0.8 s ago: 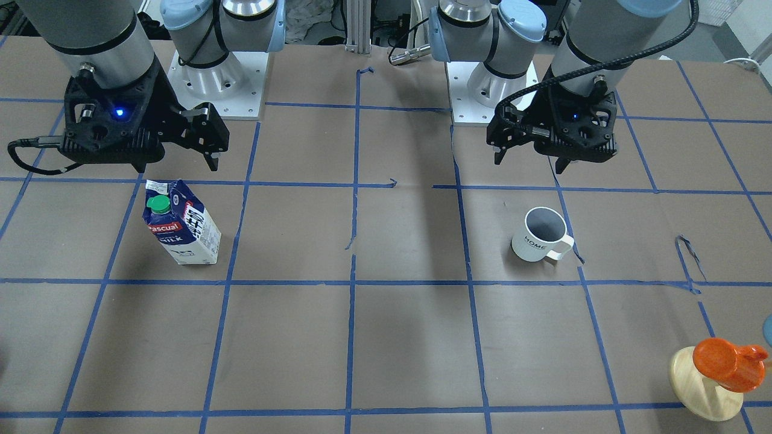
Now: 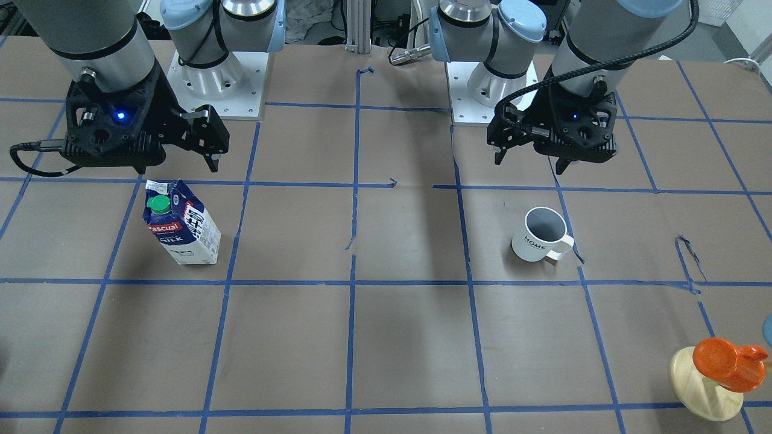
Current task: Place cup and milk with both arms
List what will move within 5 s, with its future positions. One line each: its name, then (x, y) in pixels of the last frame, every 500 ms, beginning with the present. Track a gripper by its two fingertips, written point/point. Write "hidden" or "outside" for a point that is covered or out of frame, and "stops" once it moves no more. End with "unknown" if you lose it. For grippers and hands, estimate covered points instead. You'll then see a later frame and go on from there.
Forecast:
white mug: (542, 235) (542, 235) (542, 235) (542, 235) (542, 235) (542, 235) (542, 235) (542, 235) (536, 246) (526, 266) (514, 286)
robot's left gripper: (554, 170)/(499, 162) (555, 170)/(500, 162) (556, 170)/(501, 162) (558, 172)/(503, 164) (624, 189)/(570, 192) (621, 205)/(579, 217) (593, 212)/(557, 226) (581, 222)/(546, 236) (562, 232)/(547, 240) (566, 253)/(565, 254) (534, 280)/(532, 281)
robot's right gripper: (214, 169)/(149, 170) (214, 168)/(149, 170) (214, 169)/(149, 170) (214, 169)/(149, 171) (212, 171)/(147, 172) (192, 178)/(129, 182) (178, 195)/(123, 197) (191, 207)/(147, 209) (187, 210)/(157, 211) (176, 210)/(157, 210) (193, 203)/(174, 203)

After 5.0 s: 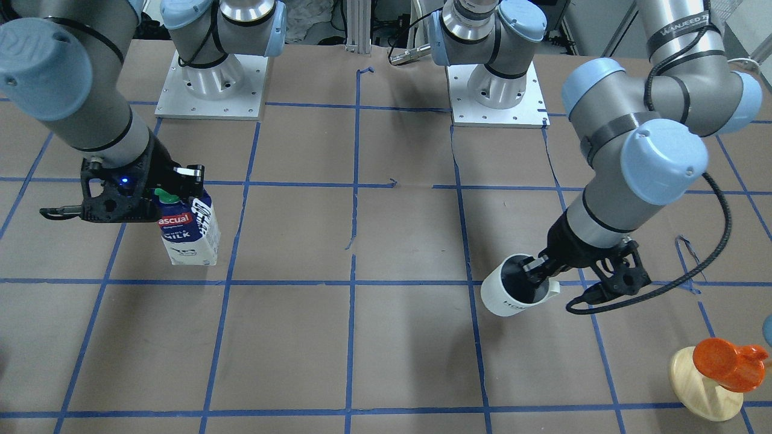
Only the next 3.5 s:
blue and white milk carton: (188, 227) (213, 243) (237, 259) (256, 276) (269, 292) (289, 298) (304, 304) (300, 305)
white mug: (516, 286) (454, 294) (391, 302) (359, 305) stops
robot's left gripper: (536, 280)/(534, 280) (460, 300)/(457, 301) (399, 307)/(396, 307) (378, 302)/(376, 302) (388, 298)/(365, 300) (431, 291)/(384, 300) (469, 273)/(420, 284) (526, 258)/(476, 268)
robot's right gripper: (192, 203)/(172, 204) (231, 199)/(212, 199) (243, 227)/(224, 228) (270, 250)/(250, 251) (276, 266)/(256, 266) (296, 271)/(277, 271) (312, 280)/(292, 280) (301, 269)/(250, 269)

